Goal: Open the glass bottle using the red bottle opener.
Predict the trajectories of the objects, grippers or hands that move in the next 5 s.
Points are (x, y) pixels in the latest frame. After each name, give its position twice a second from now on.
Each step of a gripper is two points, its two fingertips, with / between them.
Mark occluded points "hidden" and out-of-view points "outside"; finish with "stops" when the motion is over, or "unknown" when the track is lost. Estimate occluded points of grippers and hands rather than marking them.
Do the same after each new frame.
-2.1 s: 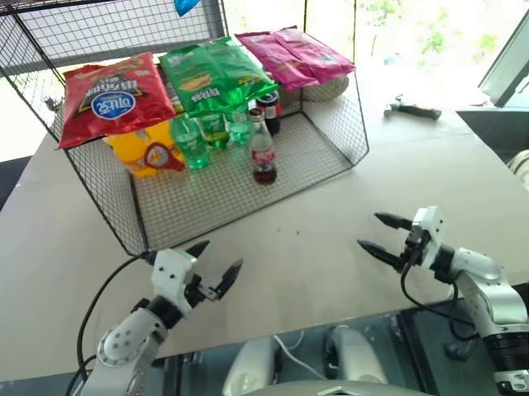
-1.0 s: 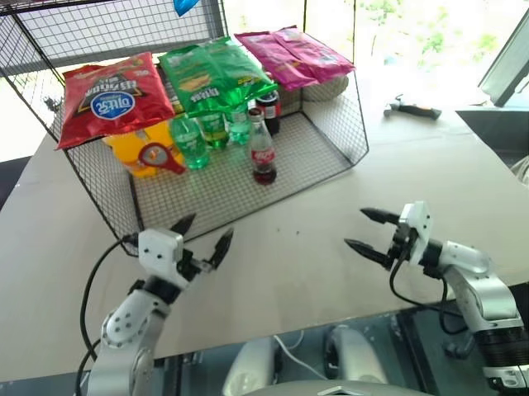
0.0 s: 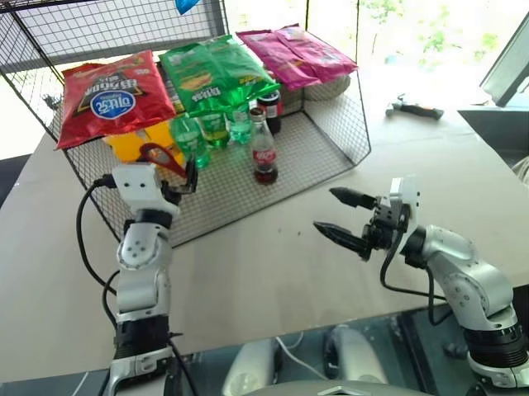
red bottle opener: (160, 158) (162, 156) (165, 153) (168, 151) (186, 155) (236, 174) (274, 195) (283, 206) (293, 219) (315, 196) (340, 166)
left gripper: (147, 153)/(193, 154) (151, 152)/(185, 153) (157, 149)/(179, 148) (163, 146)/(172, 144) (184, 150)/(191, 148) (237, 168)/(242, 169) (279, 190)/(283, 192) (291, 203)/(294, 206) (303, 215)/(307, 218) (274, 189)/(291, 198) (238, 157)/(270, 172)
right gripper: (329, 190)/(313, 223) (328, 188)/(312, 221) (326, 184)/(311, 218) (325, 181)/(309, 216) (319, 178)/(305, 216) (300, 194)/(287, 230) (273, 218)/(264, 243) (280, 230)/(277, 239) (288, 245)/(288, 252) (309, 216)/(307, 222) (334, 180)/(329, 183)

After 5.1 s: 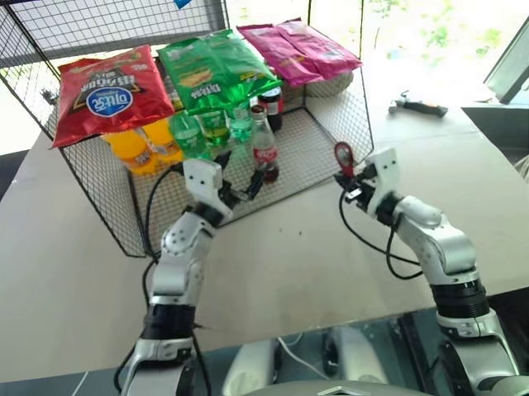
red bottle opener: (345, 160) (343, 159) (340, 161) (361, 147) (365, 142) (362, 143) (354, 145) (345, 149) (287, 155) (258, 167) (257, 173)
glass cola bottle: (264, 149) (264, 150) (264, 150) (253, 183) (253, 203) stops
metal bottle cap: (258, 109) (258, 110) (258, 111) (243, 146) (244, 169) (248, 171) (246, 171) stops
left gripper: (231, 151)/(266, 167) (250, 140)/(281, 155) (259, 140)/(288, 148) (248, 176)/(282, 184) (246, 186)/(286, 202) (244, 176)/(291, 195) (247, 169)/(283, 185) (251, 164)/(272, 176) (253, 165)/(271, 176) (252, 167)/(272, 178) (248, 170)/(275, 183)
right gripper: (339, 172)/(334, 176) (337, 171)/(332, 174) (333, 172)/(328, 176) (354, 160)/(348, 162) (357, 155)/(352, 157) (354, 155)/(349, 158) (347, 157)/(343, 161) (339, 160)/(335, 164) (288, 155)/(284, 160) (259, 151)/(257, 158) (257, 150)/(255, 157)

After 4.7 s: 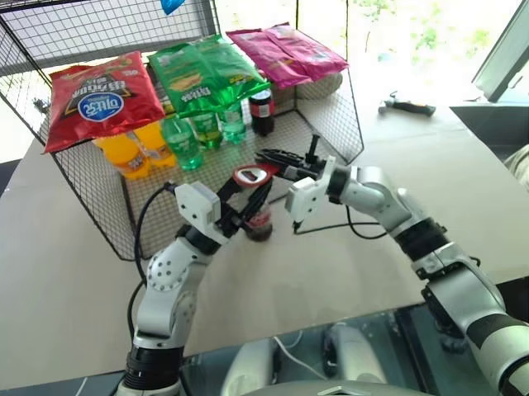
red bottle opener: (257, 173) (257, 172) (257, 171) (256, 171) (256, 171) (257, 173) (257, 175) (253, 176) (252, 173) (248, 169) (257, 150)
metal bottle cap: (246, 176) (246, 175) (246, 175) (246, 175) (246, 175) (246, 177) (245, 177) (243, 177) (243, 176) (243, 175) (179, 220)
left gripper: (251, 168)/(273, 178) (246, 171)/(277, 186) (241, 174)/(282, 193) (241, 175)/(276, 189) (243, 178)/(272, 187) (242, 180)/(272, 188) (240, 180)/(272, 189) (238, 180)/(269, 189) (238, 179)/(270, 187) (240, 177)/(272, 184) (241, 176)/(272, 185)
right gripper: (257, 151)/(255, 158) (257, 149)/(255, 156) (258, 147)/(255, 154) (257, 147)/(255, 154) (256, 147)/(254, 153) (257, 155)/(254, 159) (257, 158)/(253, 161) (255, 157)/(251, 161) (252, 150)/(249, 157) (246, 142)/(245, 149) (251, 125)/(249, 132)

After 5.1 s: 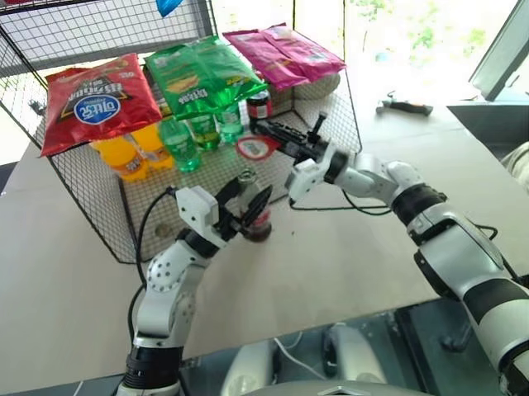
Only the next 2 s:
red bottle opener: (260, 146) (269, 148) (284, 154) (308, 196) (312, 212)
glass cola bottle: (254, 207) (251, 208) (252, 210) (253, 208) (264, 207)
metal bottle cap: (163, 231) (161, 232) (161, 232) (163, 229) (175, 223)
left gripper: (241, 176)/(272, 186) (244, 167)/(280, 191) (236, 187)/(274, 209) (237, 206)/(271, 227) (200, 254)/(234, 276)
right gripper: (253, 120)/(250, 128) (270, 129)/(267, 134) (285, 151)/(281, 158) (302, 207)/(298, 211) (339, 212)/(322, 229)

